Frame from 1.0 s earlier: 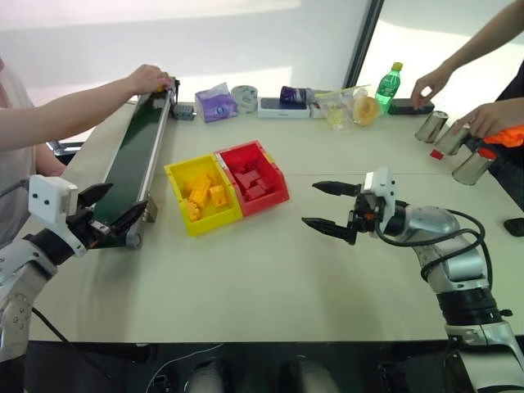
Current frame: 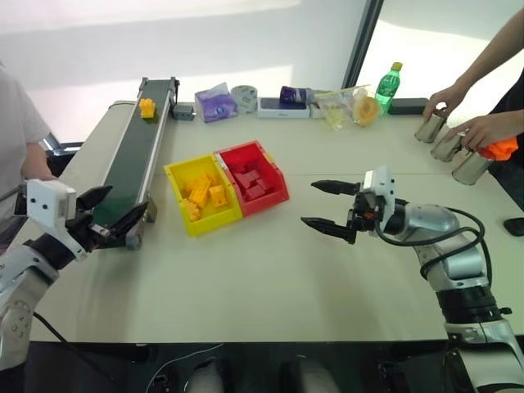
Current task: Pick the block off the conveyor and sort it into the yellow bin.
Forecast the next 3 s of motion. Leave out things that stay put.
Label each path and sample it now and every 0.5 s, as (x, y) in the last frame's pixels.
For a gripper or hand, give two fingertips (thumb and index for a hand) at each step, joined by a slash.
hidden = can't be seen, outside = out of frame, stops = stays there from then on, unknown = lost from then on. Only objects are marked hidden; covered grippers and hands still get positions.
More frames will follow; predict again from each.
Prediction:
yellow toy block: (147, 108) (142, 124) (136, 143) (125, 166) (115, 189) (112, 204) (151, 170)
metal cup: (431, 127) (431, 138) (434, 144) (441, 145) (448, 145) stops
metal cup: (448, 145) (447, 135) (444, 131) (438, 129) stops
orange cloth: (497, 147) (486, 137) (487, 134) (499, 131) (512, 128) hidden hidden
left gripper: (113, 186)/(148, 201) (70, 211)/(113, 215) (48, 221)/(95, 218) (65, 202)/(109, 201) (82, 183)/(123, 183) (93, 196)/(124, 198) (136, 166)/(165, 165)
person's left hand on the left: (59, 179)/(48, 188) (61, 177)/(49, 190) (61, 176)/(49, 191) (56, 176)/(45, 190) (51, 177)/(40, 189) (56, 178)/(44, 193) (42, 188)/(28, 202)
person's left hand on the right: (445, 139)/(463, 145) (445, 123)/(457, 133) (453, 115)/(461, 130) (471, 106)/(470, 122) (490, 97)/(480, 114) outside outside
person's right hand on the right: (440, 114)/(426, 120) (441, 123)/(429, 132) (443, 124)/(431, 136) (441, 104)/(430, 114) (440, 84)/(428, 93) (500, 96)/(490, 107) (461, 125)/(444, 133)

